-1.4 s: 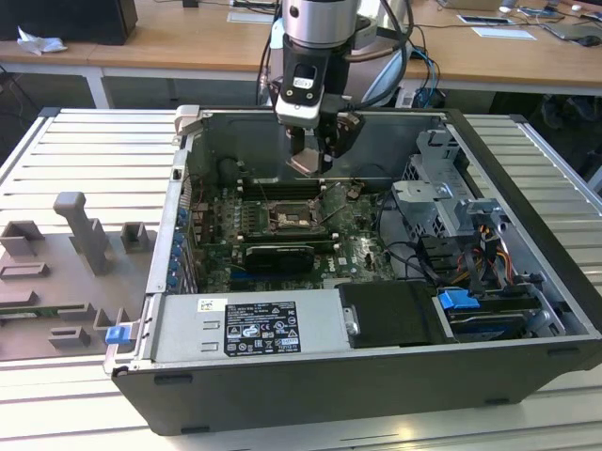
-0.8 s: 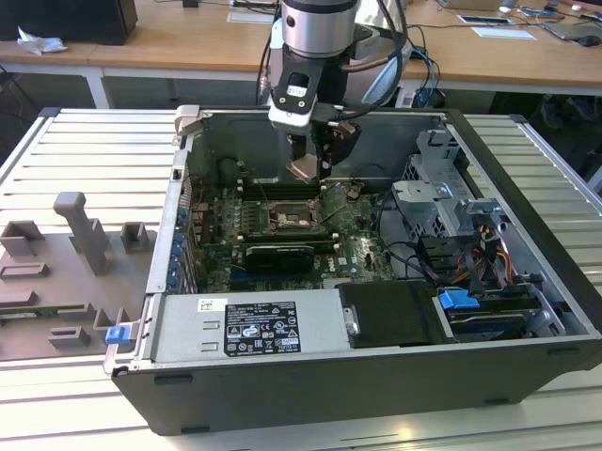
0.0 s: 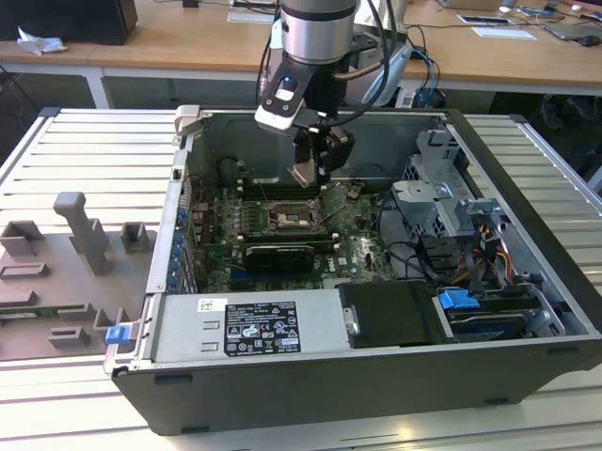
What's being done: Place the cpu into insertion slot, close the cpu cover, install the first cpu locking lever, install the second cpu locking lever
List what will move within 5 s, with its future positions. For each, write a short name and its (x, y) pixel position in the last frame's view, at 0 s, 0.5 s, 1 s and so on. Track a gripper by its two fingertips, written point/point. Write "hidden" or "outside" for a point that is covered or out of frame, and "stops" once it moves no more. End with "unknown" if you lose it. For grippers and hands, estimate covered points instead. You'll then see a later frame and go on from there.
silver square CPU: (308, 173) (308, 175) (308, 177) (308, 179) (308, 181) (308, 182) (308, 184) stops
gripper: (320, 185)/(304, 167) (319, 187)/(304, 168) (319, 188)/(305, 170) (319, 191)/(305, 172) (318, 194)/(306, 175) (318, 195)/(306, 175) (318, 196)/(306, 176) (318, 197)/(306, 177) (317, 198)/(306, 178) stops

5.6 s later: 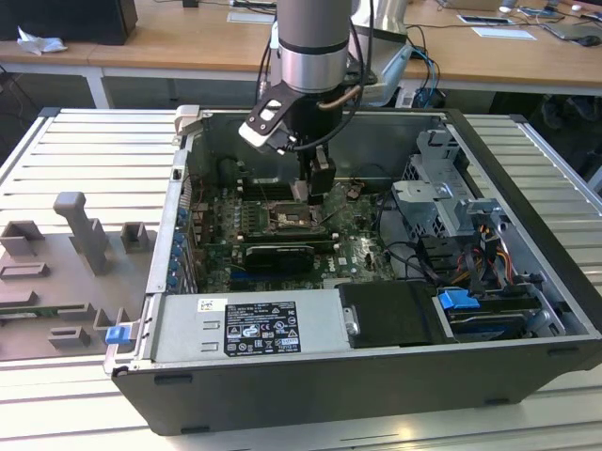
silver square CPU: (308, 191) (306, 194) (305, 196) (304, 197) (303, 198) (303, 198) (303, 199) (302, 199) (301, 198) (296, 202) (293, 206)
gripper: (314, 205)/(308, 185) (313, 209)/(308, 188) (310, 211)/(306, 190) (308, 211)/(304, 191) (308, 212)/(304, 192) (308, 213)/(304, 192) (308, 213)/(304, 193) (308, 214)/(304, 193) (305, 212)/(301, 192) (297, 215)/(294, 196) (296, 220)/(294, 201)

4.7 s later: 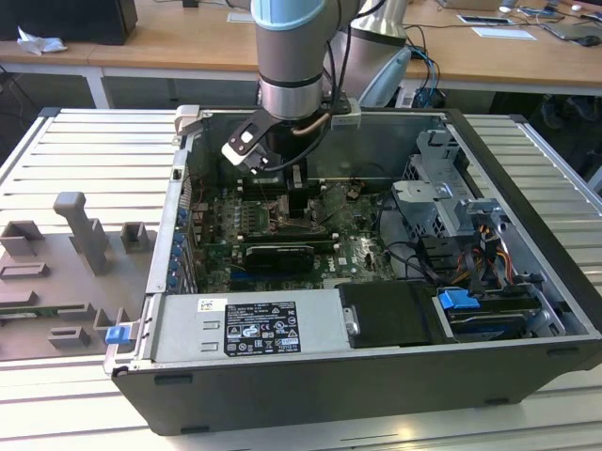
gripper: (297, 218)/(294, 198) (295, 222)/(294, 203) stops

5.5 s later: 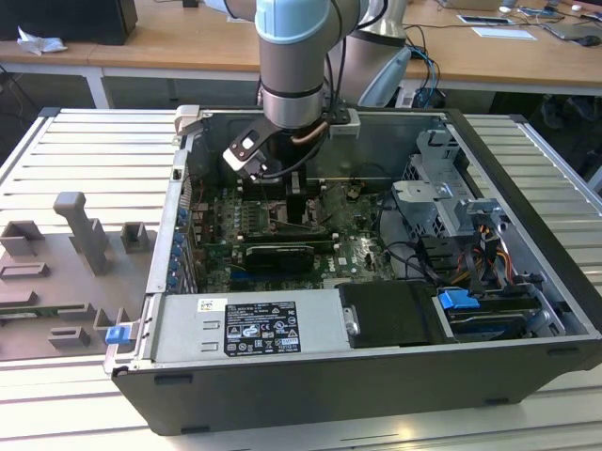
gripper: (295, 223)/(293, 200) (295, 219)/(294, 203) (294, 212)/(294, 210) (294, 211)/(294, 211) (294, 210)/(294, 210) (295, 209)/(295, 209) stops

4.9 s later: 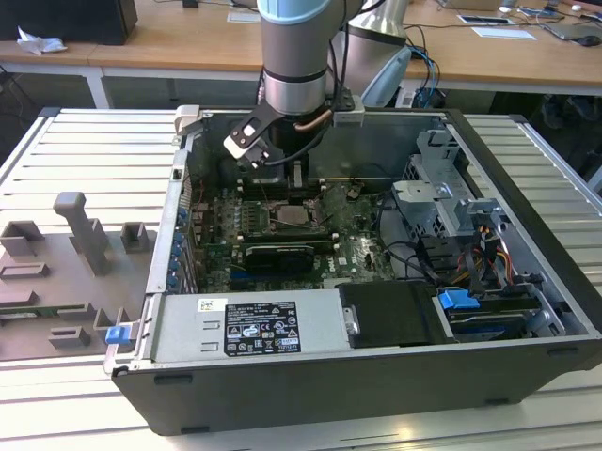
gripper: (296, 204)/(296, 204) (296, 204)/(296, 203) (296, 202)/(296, 202) (296, 201)/(296, 201) (297, 197)/(297, 196) (298, 195)/(298, 195) (303, 193)/(303, 193) (304, 189)/(304, 188) (304, 188)/(304, 188) (308, 188)/(308, 188) (311, 188)/(311, 188)

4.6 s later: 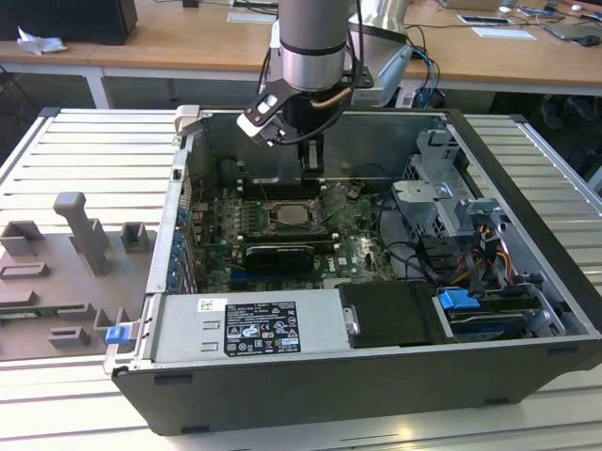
gripper: (309, 188)/(309, 188) (311, 188)/(311, 188) (311, 186)/(311, 186) (312, 185)/(312, 185) (314, 184)/(314, 184) (317, 181)/(317, 181) (328, 182)/(328, 181) (329, 182)/(329, 182) (334, 182)/(334, 182) (339, 183)/(339, 182) (345, 184)/(345, 184)

